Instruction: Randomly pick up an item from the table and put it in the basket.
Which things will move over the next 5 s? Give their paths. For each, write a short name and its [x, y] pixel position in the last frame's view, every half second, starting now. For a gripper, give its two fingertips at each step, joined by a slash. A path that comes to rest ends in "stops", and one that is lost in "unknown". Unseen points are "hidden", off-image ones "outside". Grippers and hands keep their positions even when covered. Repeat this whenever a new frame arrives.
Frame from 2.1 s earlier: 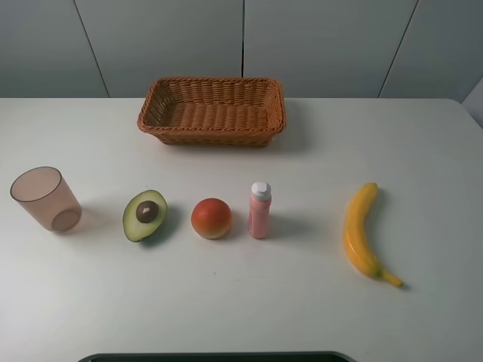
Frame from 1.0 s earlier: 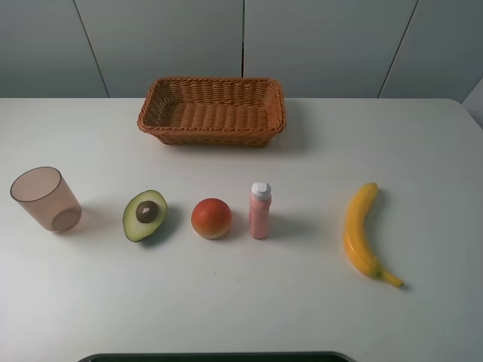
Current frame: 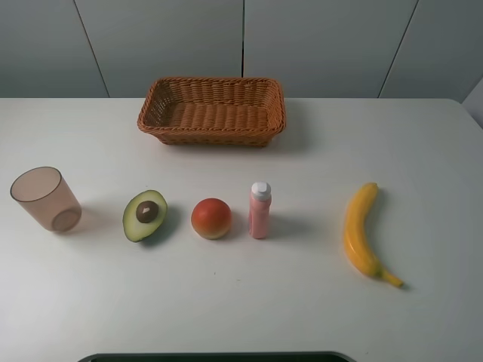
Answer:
black robot gripper: outside outside outside [423, 112]/[479, 129] [393, 150]/[457, 166] [355, 181]/[412, 191] [340, 217]/[398, 230] [331, 226]/[387, 234] [331, 236]/[380, 242] [343, 237]/[370, 240] [345, 238]/[370, 239]

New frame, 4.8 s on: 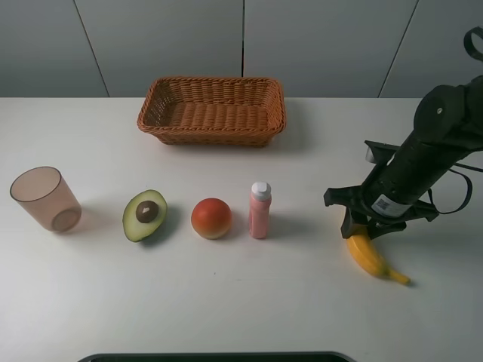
yellow banana: [365, 238] [363, 234] [323, 147] [282, 60] [225, 48] [204, 89] [209, 110] [212, 118] stops
black robot gripper: [345, 238]/[370, 239] [344, 235]/[368, 236] [309, 161]/[328, 155] [275, 87]/[287, 74] [232, 86]/[241, 68] [217, 129]/[224, 109] [217, 136]/[224, 115] [215, 130]/[224, 102] [232, 90]/[241, 66] [286, 14]/[296, 0] outside

